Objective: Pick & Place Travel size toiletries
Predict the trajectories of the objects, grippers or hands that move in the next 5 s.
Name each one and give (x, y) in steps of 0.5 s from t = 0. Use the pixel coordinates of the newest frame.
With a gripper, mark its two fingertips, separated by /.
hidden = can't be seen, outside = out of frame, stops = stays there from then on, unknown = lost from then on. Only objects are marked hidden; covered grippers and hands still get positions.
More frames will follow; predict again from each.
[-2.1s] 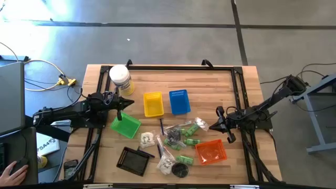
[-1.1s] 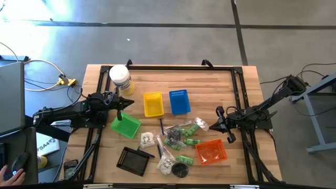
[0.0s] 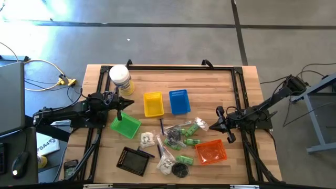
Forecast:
robot's right gripper: (209, 128)/(209, 128) (209, 128)/(209, 128) (209, 128)/(209, 128) (209, 128)/(209, 128) (209, 123)/(209, 122) (195, 113)/(195, 113) (194, 126)/(193, 124) (193, 132)/(190, 126) (195, 134)/(191, 128) (194, 136)/(190, 131) (192, 134)/(189, 130)

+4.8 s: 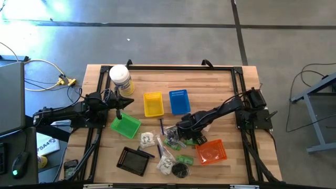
robot's left gripper: (134, 100)/(134, 100) (134, 100)/(134, 100) (134, 100)/(134, 100) (134, 100)/(134, 100) (134, 100)/(134, 100) (134, 100)/(134, 100) (134, 101)/(134, 101) (134, 100)/(134, 100) (134, 101)/(134, 101) (156, 120)/(156, 120) (174, 126)/(174, 133)
robot's right gripper: (193, 136)/(191, 132) (182, 128)/(180, 123) (173, 98)/(176, 95) (172, 99)/(175, 97) (174, 100)/(177, 98) (174, 101)/(179, 96) (193, 95)/(194, 92) (200, 112)/(200, 112) (206, 112)/(206, 112) (206, 111)/(206, 111) (202, 108)/(202, 107)

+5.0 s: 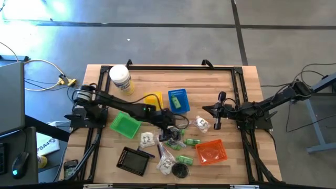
clear bag of dark items: (174, 136) (174, 136) (173, 136) (172, 136) (164, 142) (157, 147) stops
robot's left gripper: (174, 126)/(174, 133) (173, 124)/(173, 134) (174, 127)/(174, 136) (173, 129)/(173, 130) (162, 136)/(162, 136) (159, 140)/(159, 146) (160, 136)/(158, 145) (160, 134)/(158, 144) (162, 132)/(161, 141) (158, 131)/(156, 141) (154, 129)/(153, 139)

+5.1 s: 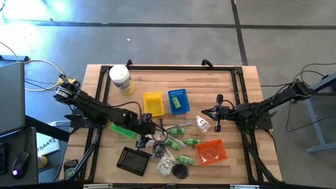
robot's left gripper: (155, 128)/(153, 138) (159, 116)/(156, 125) (167, 118)/(161, 125) (166, 122)/(159, 126) (165, 123)/(159, 125) (162, 124)/(159, 125) (162, 126)/(159, 127) (162, 126)/(161, 127) (164, 124)/(163, 125) (159, 105)/(159, 105) (155, 103)/(154, 103)

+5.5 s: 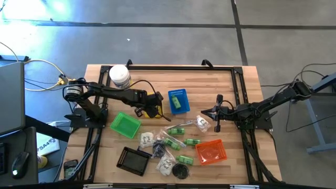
robot's left gripper: (155, 105)/(154, 106) (157, 100)/(153, 104) (149, 107)/(148, 109) (136, 106)/(136, 106) stops
robot's right gripper: (201, 112)/(201, 112) (201, 112)/(201, 112) (201, 113)/(201, 113) (201, 113)/(201, 113) (201, 113)/(201, 113) (197, 112)/(197, 112) (189, 121)/(190, 120) (187, 128)/(188, 122) (188, 127)/(188, 120) (187, 126)/(187, 123) (186, 128)/(186, 124)

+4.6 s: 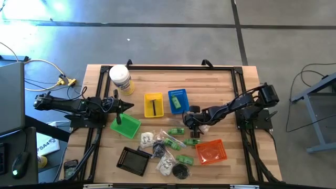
toothbrush in clear wrapper: (180, 123) (178, 124) (178, 125) (177, 126) (175, 126) (175, 126) (175, 126) (173, 125) (168, 123) (162, 117) (162, 115)
robot's left gripper: (134, 105)/(134, 105) (134, 106)/(134, 106) (134, 106)/(134, 106) (134, 106)/(134, 107) (134, 107)/(134, 107) (134, 107)/(134, 107) (134, 107)/(134, 107) (134, 107)/(134, 107) (135, 110)/(135, 110) (141, 108)/(141, 114) (154, 113)/(154, 121)
robot's right gripper: (187, 125)/(187, 124) (185, 129)/(185, 125) (186, 127)/(186, 126) (186, 131)/(186, 124) (184, 131)/(183, 125) (186, 128)/(185, 122) (185, 129)/(185, 124) (184, 126)/(184, 124) (179, 124)/(178, 122) (173, 117)/(173, 115) (173, 110)/(173, 109)

